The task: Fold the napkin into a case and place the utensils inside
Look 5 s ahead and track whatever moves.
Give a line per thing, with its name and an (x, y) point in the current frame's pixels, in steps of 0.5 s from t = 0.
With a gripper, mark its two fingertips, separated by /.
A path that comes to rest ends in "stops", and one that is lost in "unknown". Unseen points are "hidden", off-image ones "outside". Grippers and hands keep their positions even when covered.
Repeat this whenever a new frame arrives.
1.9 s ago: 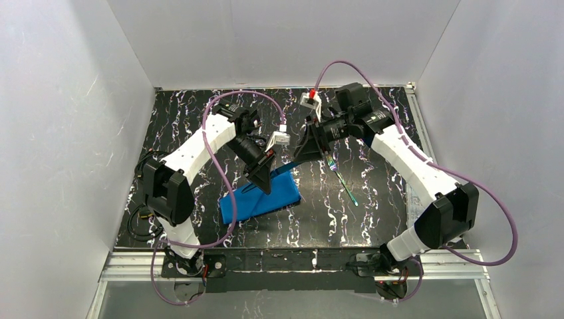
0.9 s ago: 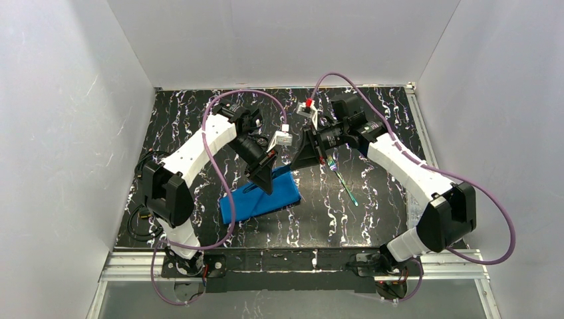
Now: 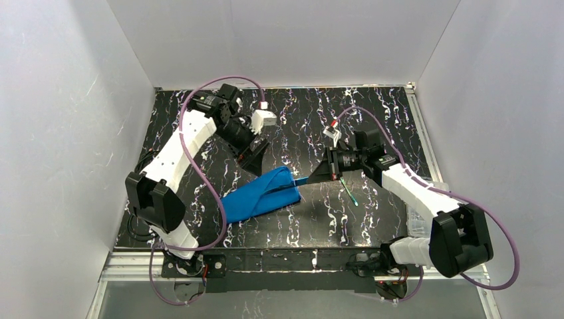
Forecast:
blue metallic knife: (290, 184) (285, 190) (287, 188) (283, 189) (278, 193) (274, 196) stops
left gripper: (257, 175)/(263, 171) (239, 188)/(243, 186) (233, 194)/(237, 191) (233, 194)/(238, 191) (234, 194)/(239, 190) (234, 194)/(239, 190) (233, 194)/(237, 191) (227, 196)/(232, 193) (222, 198)/(226, 196) (218, 196)/(222, 194) (217, 203)/(221, 199)
right gripper: (307, 179)/(308, 182) (305, 184)/(307, 188) (301, 182)/(303, 185) (296, 183)/(298, 186) (290, 188)/(292, 192) (282, 191)/(284, 195) (279, 193)/(281, 196) stops

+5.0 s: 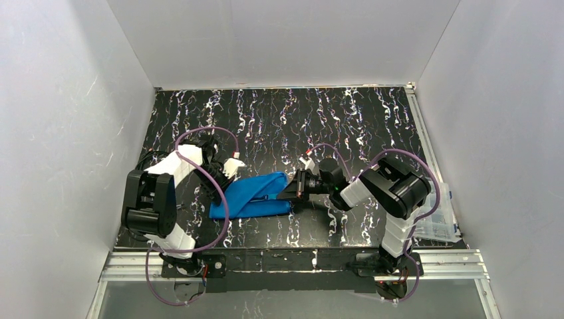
iridescent fork: (343, 182) (343, 182) (343, 182) (343, 182) (342, 182) (340, 183) (342, 175) (318, 146) (294, 122) (279, 118) (266, 128)
left gripper: (217, 203)/(221, 199) (217, 203)/(221, 200) (219, 200)/(224, 198) (223, 183)/(230, 185) (218, 164)/(226, 166) (219, 159)/(228, 162) (232, 158)/(241, 160) (261, 157)/(269, 159) (270, 158)/(277, 160) (267, 157)/(273, 157) (246, 147)/(250, 147)
right gripper: (276, 196)/(278, 199) (277, 186)/(288, 191) (303, 176)/(317, 179) (327, 159)/(335, 161) (327, 159)/(334, 159) (329, 157)/(334, 158) (334, 146)/(337, 147) (323, 112)/(325, 115) (303, 86)/(305, 89) (289, 84)/(292, 92) (290, 94)/(300, 109)

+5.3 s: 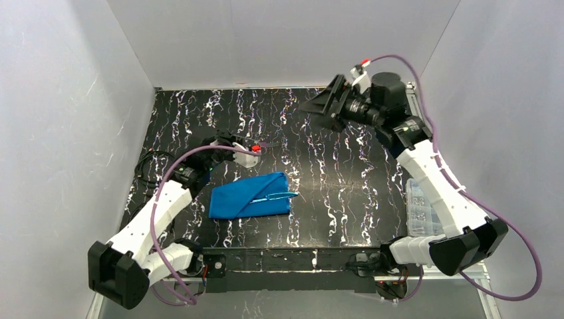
iridescent fork: (251, 145) (248, 122) (246, 122) (249, 131) (274, 167) (291, 196) (291, 202) (285, 197) (280, 197) (277, 198) (274, 196)
left gripper: (224, 138)/(227, 141) (219, 105)/(224, 108) (218, 107)/(222, 109) (204, 113)/(217, 108) (212, 164)/(223, 160) (220, 193)/(228, 193) (221, 195)/(227, 196) (218, 198)/(223, 199) stops
right gripper: (298, 108)/(313, 123) (269, 137)/(281, 151) (267, 133)/(270, 138) (270, 137)/(272, 141) (299, 170)/(301, 173) (317, 195)/(319, 199) (316, 199)/(318, 203) (310, 194)/(312, 198) (305, 195)/(307, 198) (303, 196)/(304, 199) (298, 194)/(299, 198)

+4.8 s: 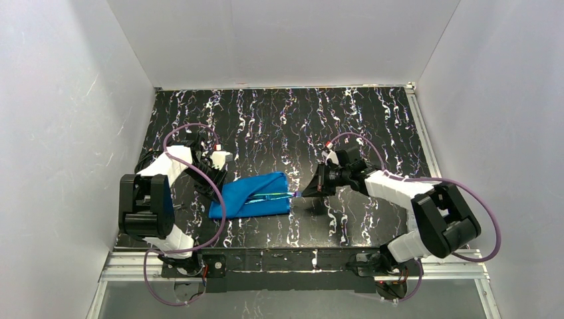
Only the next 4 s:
iridescent fork: (276, 195) (272, 199) (274, 197) (266, 200) stops
left gripper: (214, 199)/(219, 199) (214, 199)/(219, 199) (214, 199)/(219, 199) (214, 199)/(219, 199) (212, 192)/(218, 193) (209, 183)/(216, 185) (210, 177)/(218, 177) (215, 174)/(222, 167) (218, 173)/(224, 162)
right gripper: (300, 193)/(302, 197) (293, 196)/(295, 200) (299, 194)/(300, 197) (287, 196)/(289, 200) (293, 188)/(302, 192) (300, 178)/(317, 183) (320, 172)/(340, 177) (352, 168)/(371, 175) (369, 167)/(388, 174)

